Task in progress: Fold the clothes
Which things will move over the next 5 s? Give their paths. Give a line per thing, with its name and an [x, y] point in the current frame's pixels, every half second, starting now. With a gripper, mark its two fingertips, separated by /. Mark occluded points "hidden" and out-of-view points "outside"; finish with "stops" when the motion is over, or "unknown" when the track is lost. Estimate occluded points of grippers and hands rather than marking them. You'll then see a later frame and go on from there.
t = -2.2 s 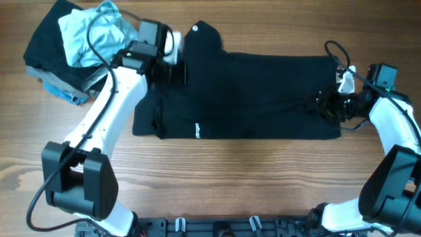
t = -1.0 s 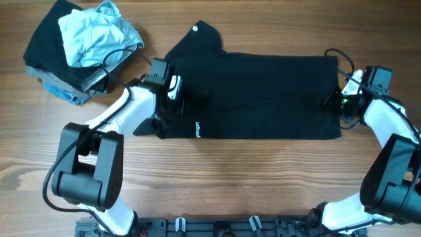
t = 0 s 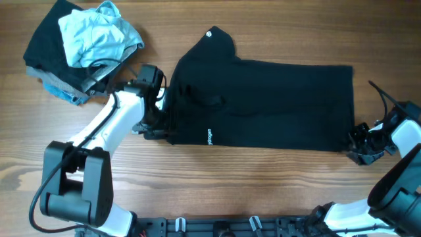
black t-shirt: [255, 101] [236, 109] [236, 109] [236, 109] [234, 109] [234, 111] [236, 107] [237, 110] [237, 116] [237, 121] [236, 122]
robot's left gripper: [148, 129]/[174, 129] [128, 150]/[148, 147] [174, 27]/[191, 30] [199, 42]/[214, 47] [194, 46]/[194, 47] [191, 55]/[192, 55] [193, 47]/[196, 48] [192, 56]/[192, 56] [180, 97]/[180, 97] [167, 107]/[185, 112] [169, 144]/[169, 144]
robot's right gripper: [340, 141]/[348, 155] [355, 105]/[366, 119] [320, 83]/[337, 92] [320, 85]/[335, 94] [342, 72]/[357, 79] [313, 68]/[329, 73] [343, 58]/[343, 58] [334, 66]/[334, 66] [339, 95]/[339, 95] [334, 111]/[348, 124] [335, 109]/[349, 122]

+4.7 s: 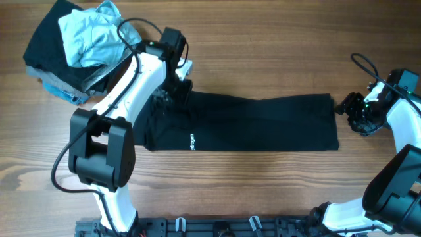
black t-shirt: [237, 122] [236, 122] [237, 123] [228, 123] [220, 123] stops
robot's left gripper: [173, 100]/[187, 104] [172, 127]/[176, 127] [196, 135]/[196, 135] [167, 113]/[183, 113] [148, 124]/[148, 124] [139, 120]/[139, 120] [139, 120]/[139, 120] [139, 120]/[139, 120] [138, 120]/[139, 119] [135, 124]/[150, 117] [142, 107]/[145, 106]
robot's right gripper: [335, 109]/[349, 123] [335, 108]/[349, 122] [335, 108]/[349, 122] [334, 107]/[350, 123] [333, 108]/[349, 124] [308, 114]/[314, 117] [310, 112]/[310, 112] [311, 111]/[318, 115] [316, 112]/[317, 113] [315, 109]/[328, 116] [321, 118]/[323, 119]

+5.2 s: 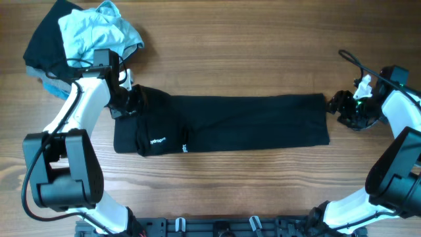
robot's left gripper: [137, 113]/[151, 107] [127, 102]/[146, 96] [127, 102]/[146, 96] [127, 102]/[147, 96] [127, 102]/[147, 96] [127, 102]/[146, 96] [129, 99]/[144, 95] [129, 98]/[144, 94] [128, 99]/[145, 94] [134, 130]/[161, 123] [156, 123]/[176, 120]
robot's right gripper: [323, 108]/[338, 119] [318, 113]/[331, 119] [309, 120]/[310, 120] [305, 106]/[306, 106] [250, 113]/[252, 113] [241, 111]/[249, 112] [250, 110]/[250, 110] [266, 115]/[269, 115] [238, 145]/[238, 145] [251, 110]/[251, 110] [251, 110]/[251, 110]

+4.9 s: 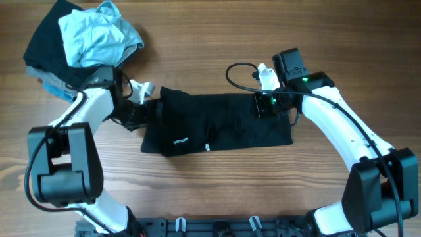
black t-shirt: [214, 122] [205, 121] [195, 119] [207, 123] [217, 124] [218, 123] [221, 124] [220, 124] [227, 122] stops
robot's left gripper: [151, 124]/[173, 120] [177, 132]/[179, 132] [142, 118]/[142, 118] [216, 110]/[216, 110] [209, 109]/[239, 120] [168, 86]/[168, 86] [192, 114]/[194, 114] [191, 123]/[201, 124] [175, 133]/[190, 134] [191, 134]/[192, 134] [197, 133]/[197, 133]
robot's right gripper: [251, 110]/[251, 110] [251, 110]/[251, 110] [262, 106]/[263, 106] [290, 99]/[290, 99] [279, 98]/[284, 99] [233, 104]/[242, 102] [262, 107]/[278, 108] [243, 107]/[261, 101] [267, 113]/[277, 113] [252, 136]/[266, 136] [255, 150]/[255, 150]

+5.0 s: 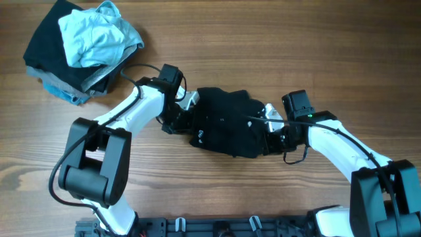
black t-shirt: [228, 122] [227, 123] [226, 124] [224, 124] [226, 108] [226, 99] [226, 99] [227, 99] [227, 98] [224, 96] [223, 95]
robot's left gripper: [197, 133]/[197, 133] [177, 135]/[194, 134] [210, 112]/[210, 112] [199, 112]/[199, 112] [208, 97]/[208, 97] [197, 86]/[198, 85] [189, 108]/[197, 106] [177, 101]/[201, 88] [201, 114]/[222, 98] [225, 105]/[227, 103] [206, 105]/[209, 103]
robot's right gripper: [255, 150]/[255, 150] [259, 139]/[266, 139] [254, 122]/[254, 122] [260, 105]/[261, 105] [262, 104]/[263, 104] [254, 103]/[256, 103] [252, 111]/[253, 111] [251, 93]/[253, 93] [249, 107]/[250, 107] [249, 108]/[250, 108] [238, 101]/[241, 100]

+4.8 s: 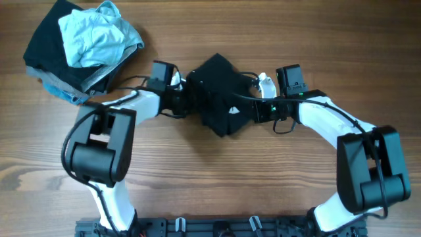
black t-shirt: [221, 95] [225, 95] [230, 93] [199, 75] [95, 26] [71, 41] stops
robot's left gripper: [205, 104]/[206, 103] [206, 107]/[224, 93] [222, 101]/[223, 100] [194, 61]/[195, 61] [64, 49]/[78, 28] [50, 61]/[73, 40] [53, 106]/[101, 105] stops
robot's right gripper: [245, 113]/[247, 113] [242, 109]/[244, 109] [243, 110]/[244, 109] [262, 95]/[263, 95] [262, 99]/[263, 98] [262, 94]/[264, 94] [284, 102]/[321, 82] [289, 101]/[321, 92] [283, 133]/[320, 115] [277, 132]/[310, 121] [277, 132]/[310, 121]

